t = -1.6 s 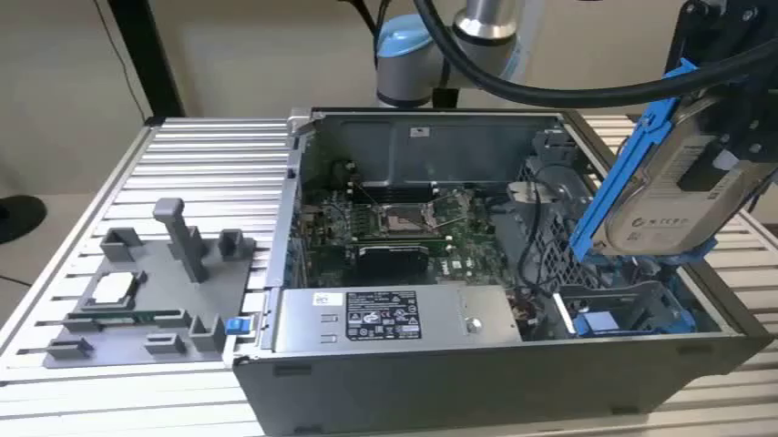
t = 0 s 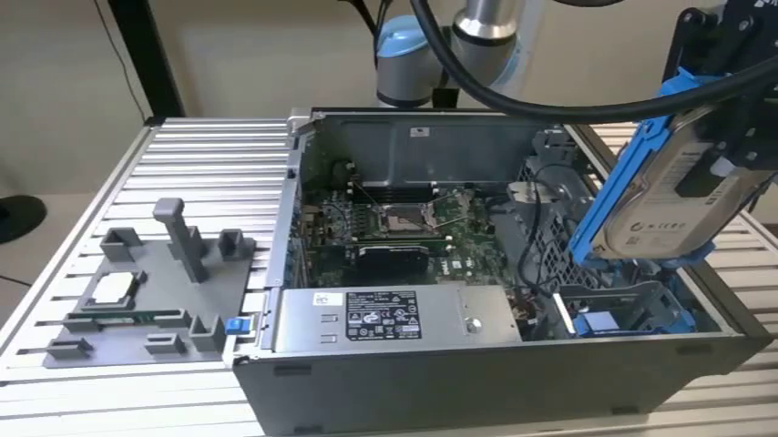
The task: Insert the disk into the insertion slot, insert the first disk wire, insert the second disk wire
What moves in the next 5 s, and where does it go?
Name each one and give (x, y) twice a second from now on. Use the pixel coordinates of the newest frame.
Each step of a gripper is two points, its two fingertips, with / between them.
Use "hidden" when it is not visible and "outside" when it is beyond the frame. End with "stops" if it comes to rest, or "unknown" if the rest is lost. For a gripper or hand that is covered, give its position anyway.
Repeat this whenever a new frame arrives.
hard disk in blue caddy: (687, 176) (688, 179) (689, 182) (690, 185) (690, 188) (689, 191) (689, 194) (688, 197) (688, 198) stops
gripper: (678, 182)/(678, 182) (682, 187)/(682, 187) (682, 190)/(682, 190) (682, 193)/(682, 193) (682, 195)/(682, 195) (681, 198)/(681, 198) (680, 200)/(680, 200) (680, 203)/(680, 203) (679, 205)/(679, 205) stops

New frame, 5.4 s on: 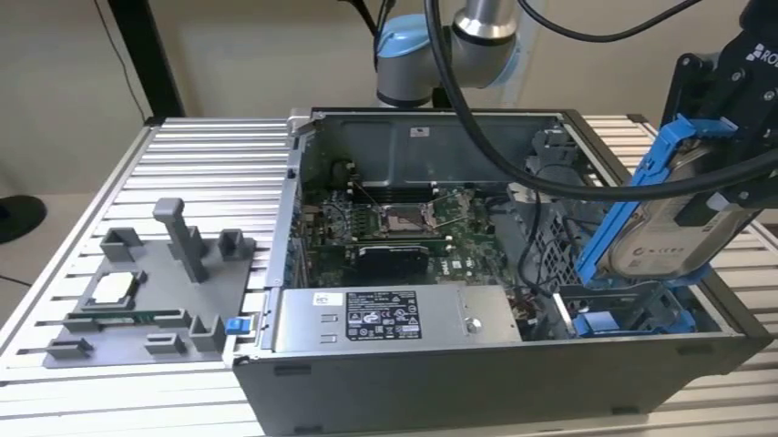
hard disk in blue caddy: (687, 205) (687, 207) (687, 208) (686, 209) (686, 210) (685, 211) (684, 212) (682, 214) (680, 217) (678, 220) (676, 223)
gripper: (678, 211)/(678, 211) (677, 214)/(677, 214) (677, 215)/(677, 215) (677, 216)/(677, 216) (676, 217)/(676, 217) (675, 218)/(675, 218) (674, 219)/(674, 219) (673, 220)/(673, 220) (671, 223)/(671, 223) (668, 227)/(668, 227) (666, 230)/(666, 230)

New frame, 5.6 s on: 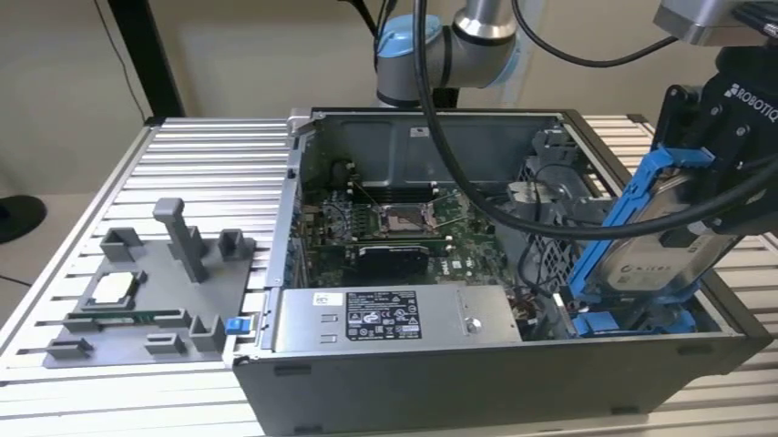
hard disk in blue caddy: (673, 227) (672, 228) (671, 230) (669, 231) (667, 234) (665, 238) (663, 241) (661, 244) (658, 249) (655, 253) (651, 258)
gripper: (664, 232)/(664, 232) (664, 233)/(664, 233) (663, 234)/(663, 234) (661, 236)/(661, 236) (660, 238)/(660, 238) (661, 240)/(661, 240) (659, 243)/(659, 243) (657, 247)/(657, 247) (654, 251)/(654, 251) (651, 255)/(651, 255) (647, 260)/(647, 260)

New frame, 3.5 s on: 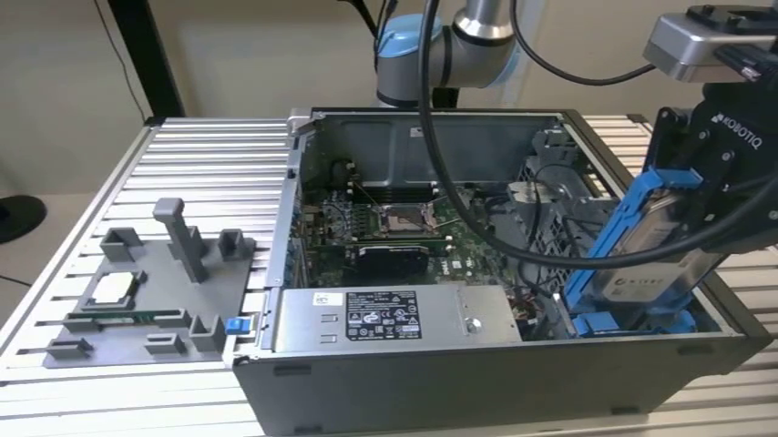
hard disk in blue caddy: (661, 244) (658, 249) (655, 253) (651, 258) (648, 262) (644, 264) (640, 267) stops
gripper: (657, 247)/(657, 247) (654, 251)/(654, 251) (651, 255)/(651, 255) (647, 260)/(647, 260) (643, 265)/(643, 265) (640, 270)/(640, 270) stops

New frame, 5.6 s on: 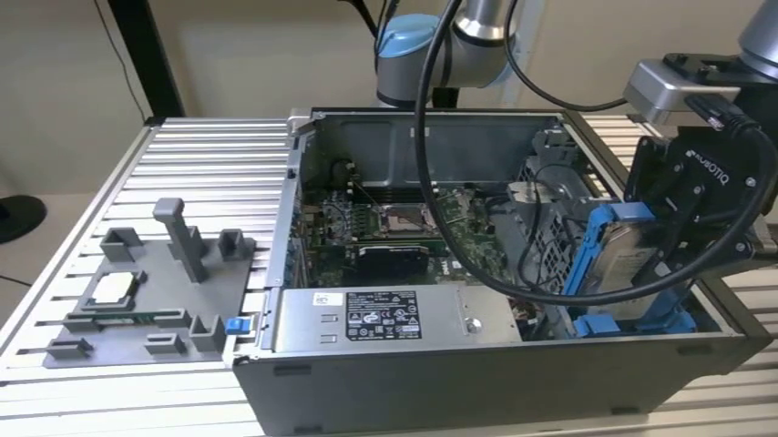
hard disk in blue caddy: (635, 268) (635, 268) (635, 268) (635, 269) (636, 269) (635, 265) (634, 262) (633, 261) (634, 260) (637, 256) (642, 252)
gripper: (619, 225)/(669, 301) (619, 225)/(669, 301) (619, 225)/(669, 301) (634, 269)/(634, 269) (634, 269)/(634, 269) (633, 264)/(633, 264) (633, 260)/(633, 260) (633, 259)/(633, 259) (634, 259)/(634, 259) (638, 254)/(638, 254) (644, 249)/(644, 249)

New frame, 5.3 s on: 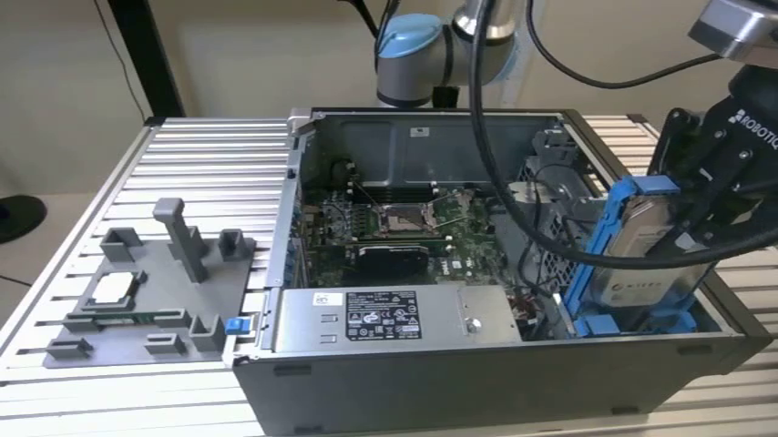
gripper: (649, 247)/(649, 247) (645, 244)/(645, 244) (643, 240)/(643, 240) (653, 236)/(653, 236) (648, 232)/(648, 232) (656, 232)/(656, 232) (655, 238)/(655, 238) (656, 242)/(656, 242) (652, 248)/(652, 248) (647, 255)/(647, 255) (642, 262)/(642, 262)

